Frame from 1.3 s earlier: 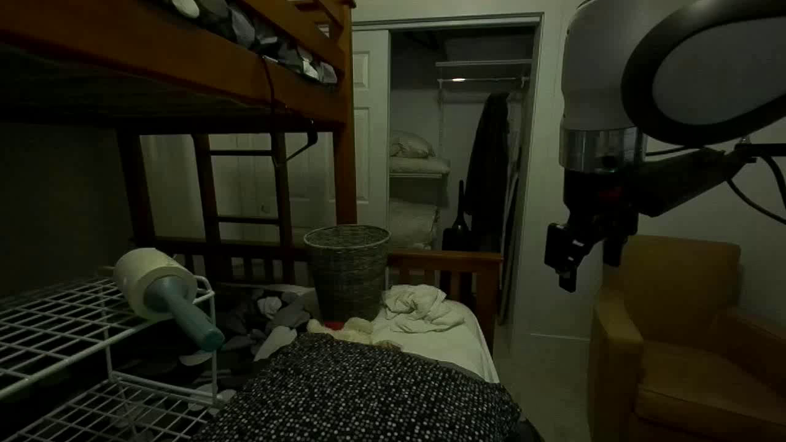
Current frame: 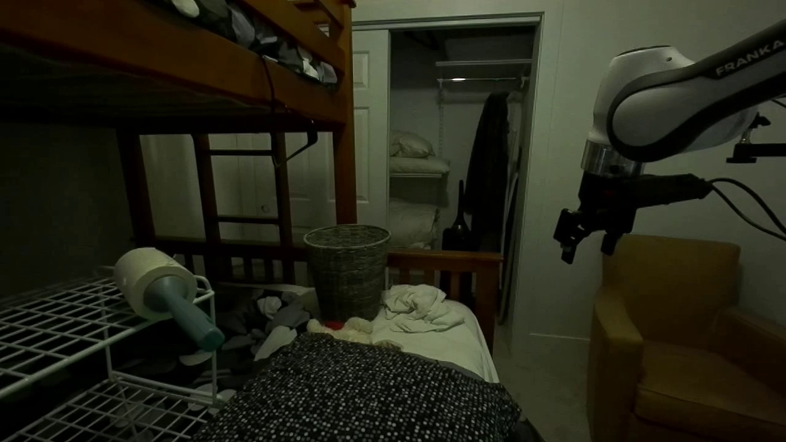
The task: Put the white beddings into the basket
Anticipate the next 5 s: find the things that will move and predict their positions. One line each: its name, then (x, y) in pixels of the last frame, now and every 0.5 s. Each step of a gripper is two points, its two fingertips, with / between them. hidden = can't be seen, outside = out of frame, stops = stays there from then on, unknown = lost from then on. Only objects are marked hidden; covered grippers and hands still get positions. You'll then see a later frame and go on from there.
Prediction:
gripper: (604, 253)/(568, 262) (603, 250)/(567, 259) (545, 219)/(515, 228) (514, 235)/(493, 246) (504, 239)/(485, 250) (503, 246)/(482, 256) (486, 258)/(467, 269) (477, 263)/(461, 276) (465, 279)/(442, 286) (457, 299)/(432, 301) (448, 309)/(438, 309)

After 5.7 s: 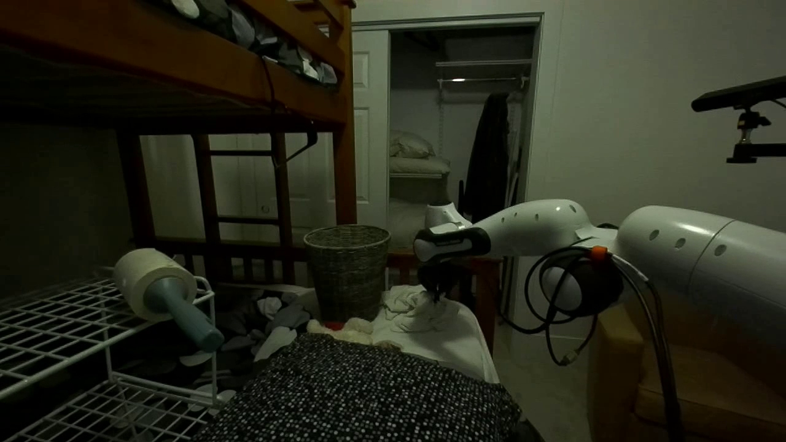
white bedding cloth: (418, 308) (414, 275) (410, 255) (404, 203) (398, 138) (384, 120) (394, 122) (391, 122) (386, 121) (380, 127) (372, 160)
gripper: (439, 300)/(438, 300) (420, 232)/(420, 232) (413, 199)/(413, 199) (415, 149)/(415, 149) (409, 50)/(408, 50) (400, 19)/(399, 18) (398, 27)/(398, 27) (410, 27)/(410, 27) (393, 57)/(393, 56) (405, 24)/(405, 23) (373, 100)/(373, 99)

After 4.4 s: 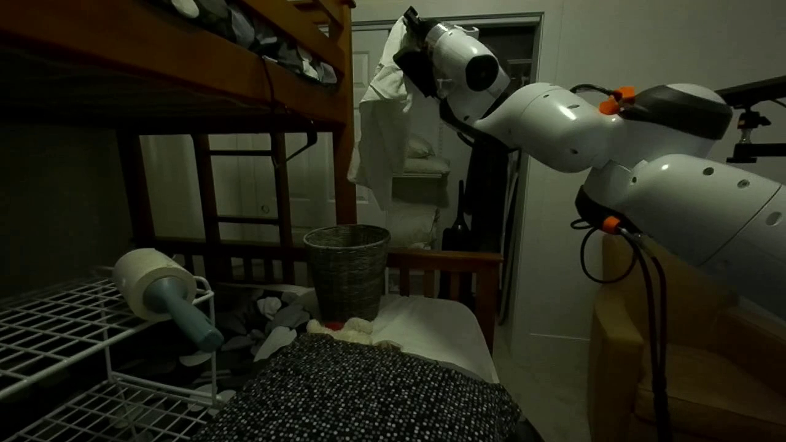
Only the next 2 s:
white bedding cloth: (382, 120) (374, 153) (366, 186) (355, 230) (345, 268)
gripper: (406, 20)/(406, 20) (377, 88)/(376, 87) (368, 117)/(367, 116) (366, 121)/(365, 117) (369, 126)/(361, 108)

